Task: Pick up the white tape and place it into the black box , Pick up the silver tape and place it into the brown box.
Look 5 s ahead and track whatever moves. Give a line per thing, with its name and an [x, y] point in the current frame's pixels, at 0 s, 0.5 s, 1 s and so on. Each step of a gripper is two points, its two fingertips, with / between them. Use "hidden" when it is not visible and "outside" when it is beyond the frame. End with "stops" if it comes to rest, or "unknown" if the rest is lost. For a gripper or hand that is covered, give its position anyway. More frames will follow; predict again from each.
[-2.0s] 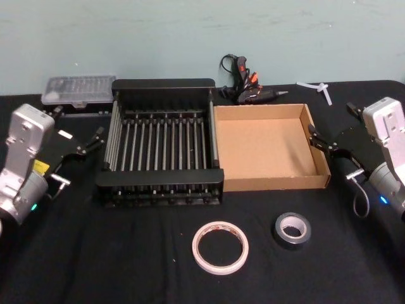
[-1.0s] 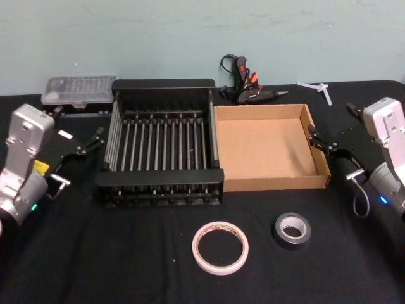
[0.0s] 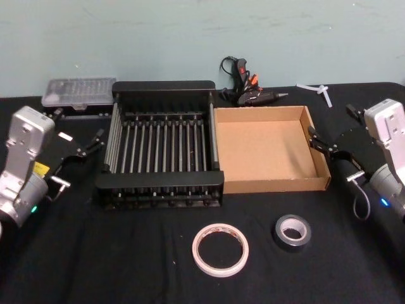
silver tape roll: [292, 231] [292, 231] [292, 231] [292, 231] [292, 231] [292, 231] [292, 231] [293, 230] [296, 227] [296, 213] [295, 196]
robot's right gripper: [311, 122]/[347, 103] [307, 127]/[343, 109] [299, 144]/[335, 127] [296, 182]/[330, 163] [295, 211]/[328, 192] [289, 217]/[321, 197] [290, 219]/[322, 200] [292, 217]/[319, 201] [301, 212]/[312, 206] [306, 210]/[310, 208] [305, 203]/[309, 201]

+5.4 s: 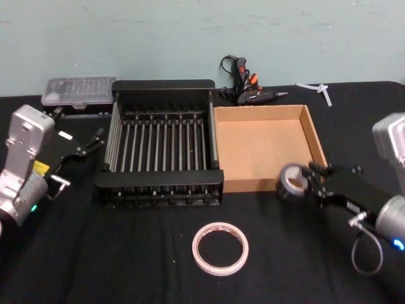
silver tape roll: [294, 182] [283, 134] [272, 109] [265, 122] [264, 129] [265, 138] stops
robot's right gripper: [305, 161]/[310, 159] [299, 104]/[303, 102] [282, 88]/[287, 86] [274, 107]/[278, 105] [272, 112]/[276, 110] [266, 113]/[281, 106] [258, 117]/[289, 102] [257, 117]/[290, 101] [258, 118]/[291, 99] [255, 159]/[286, 133] [238, 213]/[265, 183]

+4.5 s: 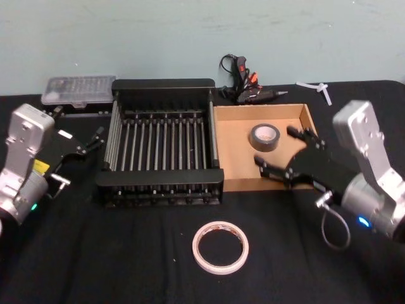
white tape roll: [220, 248] [220, 248] [220, 248] [220, 248] [220, 248] [220, 248] [220, 248] [219, 250] [222, 256] [221, 246] [217, 224]
robot's right gripper: [255, 159]/[286, 133] [238, 213]/[265, 183] [227, 231]/[254, 202] [222, 237]/[248, 208] [220, 241]/[245, 212] [220, 247]/[245, 217] [220, 246]/[245, 217] [226, 239]/[240, 223] [232, 233]/[236, 229] [233, 226]/[236, 223] [227, 199]/[230, 195]

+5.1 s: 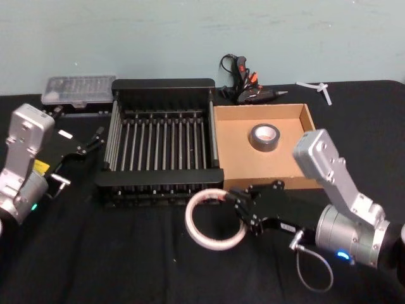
white tape roll: [216, 219] [200, 169] [183, 118] [182, 128] [182, 138] [181, 148] stops
robot's right gripper: [226, 191]/[229, 187] [211, 142]/[214, 139] [198, 95]/[201, 92] [183, 95]/[187, 93] [185, 101]/[189, 99] [180, 103]/[192, 96] [173, 107]/[198, 92] [172, 104]/[203, 86] [213, 79]/[247, 62] [274, 83]/[312, 71] [287, 126]/[324, 114]

